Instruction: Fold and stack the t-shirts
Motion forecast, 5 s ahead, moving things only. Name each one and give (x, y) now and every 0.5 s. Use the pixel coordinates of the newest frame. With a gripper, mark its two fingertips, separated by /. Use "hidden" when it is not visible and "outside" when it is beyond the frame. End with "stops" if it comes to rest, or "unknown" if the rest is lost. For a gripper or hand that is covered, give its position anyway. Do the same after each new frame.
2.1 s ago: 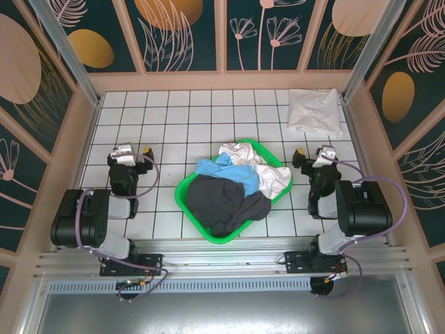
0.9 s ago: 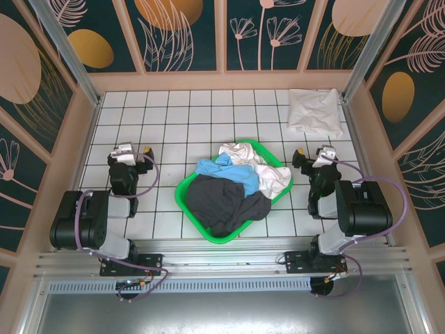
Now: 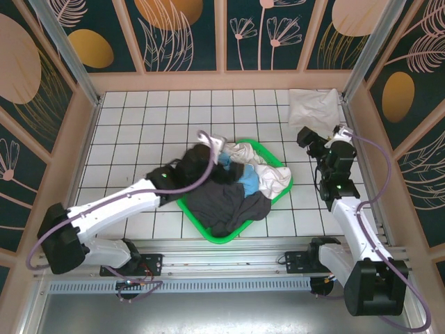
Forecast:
green plastic basket: (233, 191) (228, 182) (223, 173) (174, 145) (130, 121) (118, 115) stops
dark gray t-shirt: (224, 203) (219, 193) (215, 183) (169, 155) (127, 132) (114, 126) (114, 126) (114, 126) (115, 124) (120, 114) (124, 94)
light blue t-shirt: (230, 173) (226, 164) (221, 155) (168, 130) (121, 109) (107, 105) (106, 105) (106, 105) (107, 105) (108, 108) (113, 114)
crumpled white t-shirt: (259, 168) (254, 159) (249, 150) (191, 120) (138, 95) (123, 90) stops
left gripper: (243, 166)/(238, 177) (246, 177)/(242, 185) (250, 188)/(245, 193) (205, 158)/(205, 162) (164, 127)/(167, 131) (154, 112)/(158, 114) (152, 104)/(158, 107) (146, 109)/(153, 112) (142, 108)/(145, 110) (134, 88)/(137, 90) (124, 51)/(127, 54)
right gripper: (305, 128)/(298, 138) (305, 133)/(299, 143) (306, 138)/(300, 148) (306, 141)/(300, 150) (306, 142)/(301, 151) (308, 142)/(301, 152) (307, 144)/(301, 153) (304, 146)/(298, 156) (303, 147)/(297, 157) (301, 147)/(296, 158) (299, 147)/(293, 157)

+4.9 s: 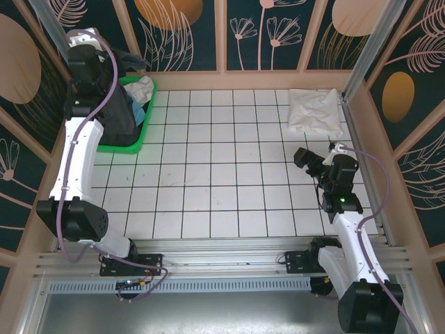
dark gray t-shirt: (115, 99) (160, 77) (212, 132) (243, 151) (259, 135) (270, 125) (261, 139) (252, 142) (243, 144) (222, 151) (211, 154)
left gripper: (120, 60)/(122, 63) (142, 15)/(144, 18) (152, 39)/(159, 45) (164, 73)/(172, 81) (180, 104)/(185, 113) (188, 130)/(191, 139) (176, 138)/(180, 147) (187, 143)/(191, 152) (193, 145)/(197, 154) (176, 148)/(181, 157) (191, 159)/(194, 169)
right gripper: (300, 149)/(294, 159) (295, 139)/(288, 149) (285, 142)/(280, 153) (282, 125)/(278, 135) (285, 94)/(281, 100) (268, 75)/(265, 79) (219, 98)/(218, 105) (244, 121)/(243, 129) (253, 139)/(252, 146) (222, 140)/(221, 149) (228, 144)/(226, 153)

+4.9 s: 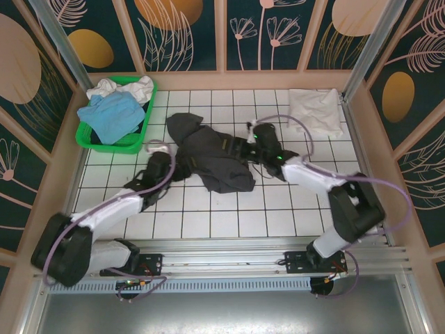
dark gray t-shirt: (211, 154) (211, 154) (212, 152) (223, 137) (220, 149) stops
left gripper: (190, 159)/(193, 170) (195, 158)/(197, 164) (201, 143)/(203, 147) (172, 126)/(174, 129) (169, 146)/(172, 156) (186, 173)/(189, 185) (182, 185)/(184, 191) (177, 181)/(179, 186) (185, 178)/(186, 187) (195, 187)/(196, 196) (198, 192)/(199, 200)
right gripper: (225, 140)/(223, 150) (237, 162)/(235, 169) (251, 163)/(250, 167) (232, 125)/(231, 135) (253, 139)/(251, 151) (267, 150)/(265, 161) (272, 155)/(270, 166) (277, 159)/(275, 169) (278, 160)/(276, 170) stops

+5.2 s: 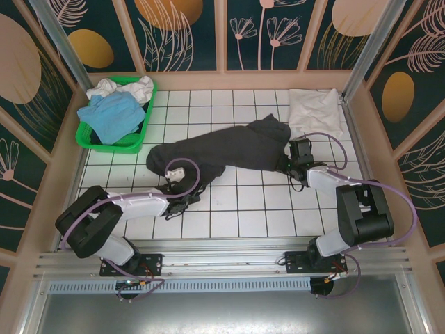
dark gray t-shirt: (218, 152) (219, 152) (220, 152) (221, 151) (216, 150) (213, 117) (212, 66) (218, 96) (224, 138) (226, 145) (227, 146)
left gripper: (197, 193)/(197, 200) (190, 190)/(191, 196) (181, 187)/(183, 191) (173, 177)/(175, 181) (139, 135)/(142, 139) (118, 90)/(121, 94) (105, 46)/(108, 49) (124, 95)/(129, 100) (148, 158)/(155, 166) (162, 168)/(167, 177) (174, 170)/(177, 179)
right gripper: (280, 161)/(277, 170) (280, 164)/(278, 170) (280, 167)/(278, 171) (280, 162)/(278, 165) (311, 119)/(309, 122) (326, 78)/(324, 82) (330, 40)/(327, 43) (319, 85)/(316, 91) (307, 142)/(302, 153) (306, 131)/(302, 139) (307, 111)/(305, 116)

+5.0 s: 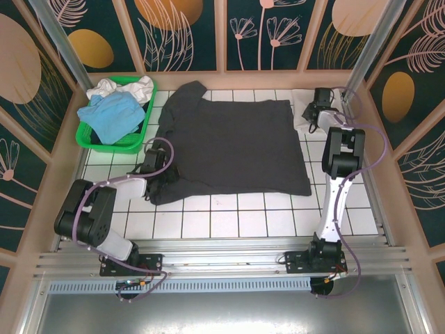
dark gray t-shirt: (227, 145) (227, 148) (227, 148) (230, 151) (230, 151) (230, 152) (229, 154) (228, 157) (232, 157) stops
left gripper: (174, 169)/(177, 179) (175, 177)/(178, 186) (181, 148)/(183, 159) (175, 172)/(176, 182) (182, 182)/(184, 191) (180, 200)/(181, 205) (192, 199)/(194, 206) (203, 198)/(207, 207) (182, 187)/(185, 195) (171, 172)/(173, 179) (175, 148)/(177, 157)
right gripper: (307, 111)/(305, 115) (310, 113)/(308, 118) (257, 161)/(254, 173) (291, 181)/(288, 190) (273, 159)/(268, 170) (259, 152)/(254, 164) (252, 159)/(249, 170) (245, 166)/(243, 177) (265, 168)/(261, 179) (262, 176)/(259, 187) (224, 191)/(226, 201)

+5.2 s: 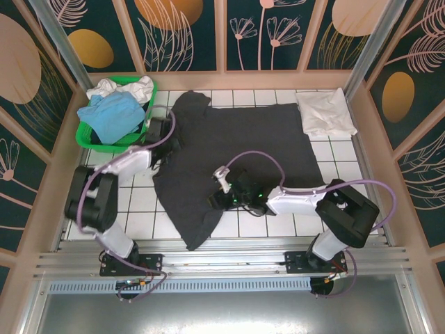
left gripper: (177, 139)/(178, 148) (179, 135)/(179, 142) (169, 136)/(170, 140) (169, 137)/(169, 142) (189, 139)/(190, 148) (191, 141)/(192, 152) (194, 143)/(193, 155) (203, 195)/(202, 208) (199, 229)/(197, 240) (195, 242)/(192, 251) (196, 243)/(193, 250)
right gripper: (209, 198)/(213, 207) (236, 183)/(237, 194) (244, 181)/(245, 192) (235, 190)/(236, 201) (202, 213)/(207, 223) (241, 194)/(242, 205) (279, 176)/(276, 186) (308, 177)/(305, 187) (314, 180)/(311, 190) stops

